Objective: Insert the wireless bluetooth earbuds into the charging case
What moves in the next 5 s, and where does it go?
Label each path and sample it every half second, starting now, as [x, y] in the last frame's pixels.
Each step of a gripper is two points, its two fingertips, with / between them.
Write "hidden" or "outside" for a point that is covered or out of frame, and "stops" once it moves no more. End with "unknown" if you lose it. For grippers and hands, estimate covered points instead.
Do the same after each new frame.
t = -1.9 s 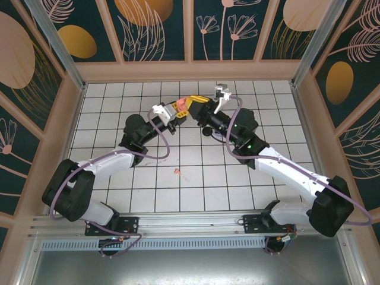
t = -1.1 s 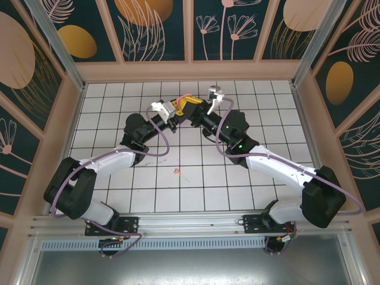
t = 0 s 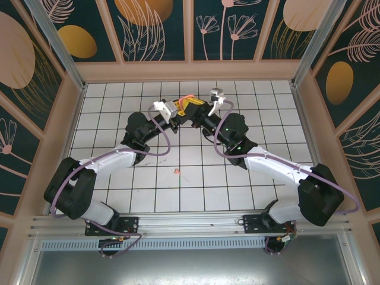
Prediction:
pink charging case: [186, 100] [186, 100] [186, 99] [185, 98] [179, 96] [156, 93] [143, 92] stops
pink earbud: [188, 98] [188, 98] [188, 98] [189, 98] [185, 97] [161, 92] [147, 91] stops
robot's left gripper: [188, 103]/[191, 107] [189, 102]/[192, 107] [188, 102]/[191, 107] [187, 102]/[191, 106] [182, 97]/[186, 100] [156, 94]/[160, 97] [143, 93]/[148, 95] [140, 93]/[145, 95] stops
robot's right gripper: [185, 100]/[188, 99] [186, 101]/[188, 100] [184, 102]/[188, 101] [181, 101]/[190, 99] [186, 100]/[197, 100] [195, 116]/[206, 116] [184, 161]/[195, 157] [174, 170]/[183, 164] [173, 171]/[180, 165] [173, 174]/[180, 168] [173, 173]/[178, 169]

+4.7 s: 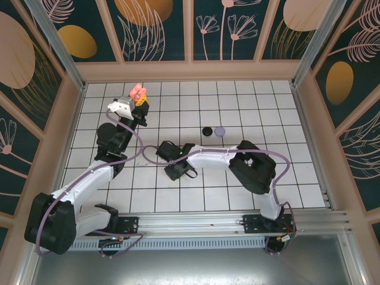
pink charging case: [138, 91] [141, 92] [145, 93] [151, 96] [168, 108] [180, 109] [180, 105] stops
pink earbud: [143, 90] [147, 92] [150, 93] [156, 97] [173, 109] [185, 110] [185, 106] [185, 106] [185, 105] hidden hidden
robot's left gripper: [139, 93]/[144, 95] [139, 94]/[144, 95] [142, 94]/[147, 96] [152, 97]/[156, 100] [170, 112]/[173, 116] [183, 107]/[185, 111] stops
robot's right gripper: [173, 174]/[179, 168] [174, 173]/[177, 170] [180, 166]/[183, 164] [188, 127]/[192, 126] [188, 93]/[192, 92] [186, 96]/[190, 94] stops

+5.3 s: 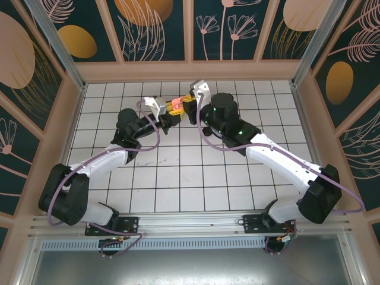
pink charging case: [179, 104] [179, 104] [180, 104] [181, 103] [181, 102] [178, 99] [169, 93] [161, 89] [161, 86] [166, 83] [166, 80]
pink earbud: hidden hidden hidden hidden hidden [183, 100] [175, 94] [166, 89] [166, 86] [170, 83] [171, 81]
robot's left gripper: [182, 106]/[185, 110] [182, 106]/[184, 110] [183, 106]/[185, 111] [183, 106]/[185, 110] [183, 105]/[186, 110] [179, 100]/[182, 104] [171, 95]/[175, 98] [159, 90]/[163, 92] [162, 88]/[166, 90] [166, 85]/[170, 87] [170, 82]/[174, 84]
robot's right gripper: [184, 100]/[186, 98] [182, 101]/[185, 99] [183, 102]/[186, 100] [182, 103]/[187, 99] [180, 105]/[185, 101] [192, 108]/[203, 102] [209, 103]/[222, 101] [196, 87]/[207, 89] [195, 88]/[204, 89] [190, 90]/[198, 91] [187, 86]/[195, 88]

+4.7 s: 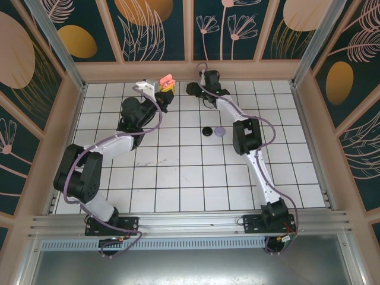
pink charging case: [167, 81] [166, 79] [164, 77] [163, 75] [161, 77] [158, 79] [156, 81] [155, 80] [154, 80] [154, 80] [151, 79]
pink earbud: [172, 82] [171, 80] [169, 77] [168, 75] [166, 77] [164, 79] [161, 81] [160, 80] [160, 80] [159, 80] [157, 78]
pink earbud: hidden hidden hidden [181, 126] hidden hidden hidden [182, 153] hidden hidden hidden
robot's left gripper: [168, 84]/[172, 86] [170, 81]/[174, 83] [169, 79]/[173, 81] [164, 77]/[168, 79] [162, 80]/[166, 82] [159, 83]/[163, 85] [158, 84]/[162, 86] [156, 82]/[160, 84] [156, 83]/[160, 85] [156, 82]/[160, 85] [150, 79]/[154, 81]
robot's right gripper: [188, 88]/[196, 90] [186, 88]/[194, 90] [183, 95]/[189, 96] [173, 124]/[179, 125] [170, 139]/[179, 141] [180, 148]/[190, 149] [172, 152]/[181, 153] [174, 144]/[183, 146] [178, 153]/[187, 154] [166, 152]/[175, 152] [176, 148]/[185, 144]

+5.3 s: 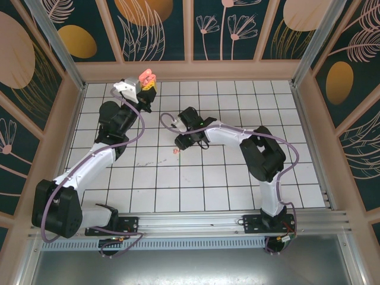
pink charging case: [147, 77] [145, 76] [145, 75] [144, 75] [145, 76] [145, 76] [146, 76] [148, 80] [150, 86] [166, 107] [180, 104]
pink earbud: [153, 77] [150, 75] [150, 75] [149, 75] [149, 75] [150, 75] [151, 76] [153, 80] [156, 86] [171, 107] [185, 106]
robot's left gripper: [148, 79]/[153, 81] [146, 78]/[151, 80] [145, 78]/[150, 80] [144, 77]/[149, 79] [145, 78]/[150, 80] [146, 78]/[150, 80] [146, 78]/[151, 80] [147, 79]/[152, 80] [151, 88]/[156, 90] [170, 111]/[173, 115] [182, 104]/[184, 109]
robot's right gripper: [179, 143]/[187, 137] [174, 148]/[179, 141] [172, 152]/[177, 146] [173, 154]/[175, 150] [174, 153]/[177, 150] [181, 154]/[185, 152] [182, 154]/[186, 153] [187, 151]/[190, 150] [204, 112]/[208, 112] [197, 79]/[202, 78] [192, 91]/[196, 89]

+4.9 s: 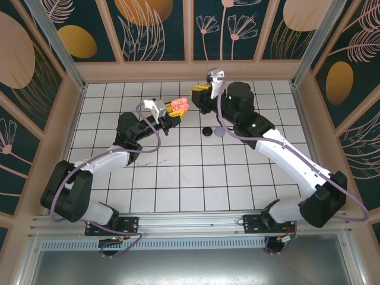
robot's right gripper: [192, 90]/[196, 88] [191, 91]/[195, 89] [186, 95]/[190, 93] [185, 97]/[188, 95] [185, 93]/[189, 91] [186, 90]/[189, 89] [186, 92]/[190, 90] [188, 91]/[191, 90] [186, 92]/[189, 91] [183, 95]/[186, 94] [183, 96]/[188, 93]

